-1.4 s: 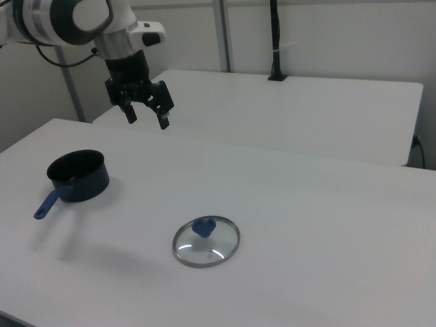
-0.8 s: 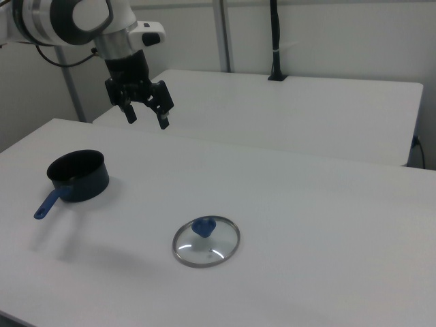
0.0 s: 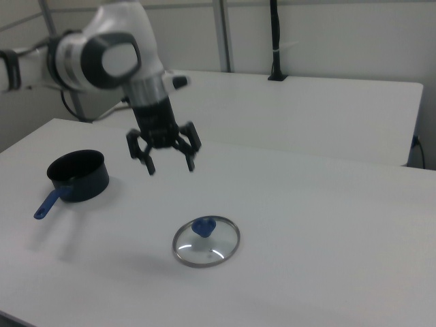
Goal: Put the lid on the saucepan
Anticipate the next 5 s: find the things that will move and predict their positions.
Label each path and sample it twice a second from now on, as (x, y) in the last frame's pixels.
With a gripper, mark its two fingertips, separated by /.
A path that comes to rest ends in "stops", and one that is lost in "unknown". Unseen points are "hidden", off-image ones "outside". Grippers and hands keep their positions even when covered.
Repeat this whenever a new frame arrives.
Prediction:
glass lid with blue knob: (206, 241) (206, 241) (206, 241) (206, 241) (153, 175) (108, 154) (72, 152) (72, 155) (73, 159) (73, 161) (72, 162)
gripper: (191, 168)/(155, 172) (218, 219)/(187, 218) (221, 228)/(191, 226) (217, 229)/(197, 227) (173, 168)/(154, 167) (93, 137)/(79, 133) (76, 145)/(63, 141) (77, 151)/(63, 147) (78, 152)/(64, 149) (79, 152)/(61, 148) (89, 120)/(71, 114)

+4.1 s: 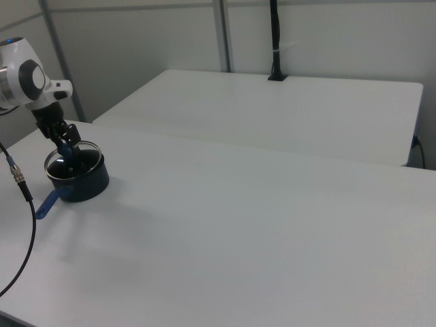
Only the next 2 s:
gripper: (78, 153)/(64, 149) (79, 149)/(59, 144) (100, 114)/(81, 109) (145, 124)/(125, 114) (163, 125)/(136, 119)

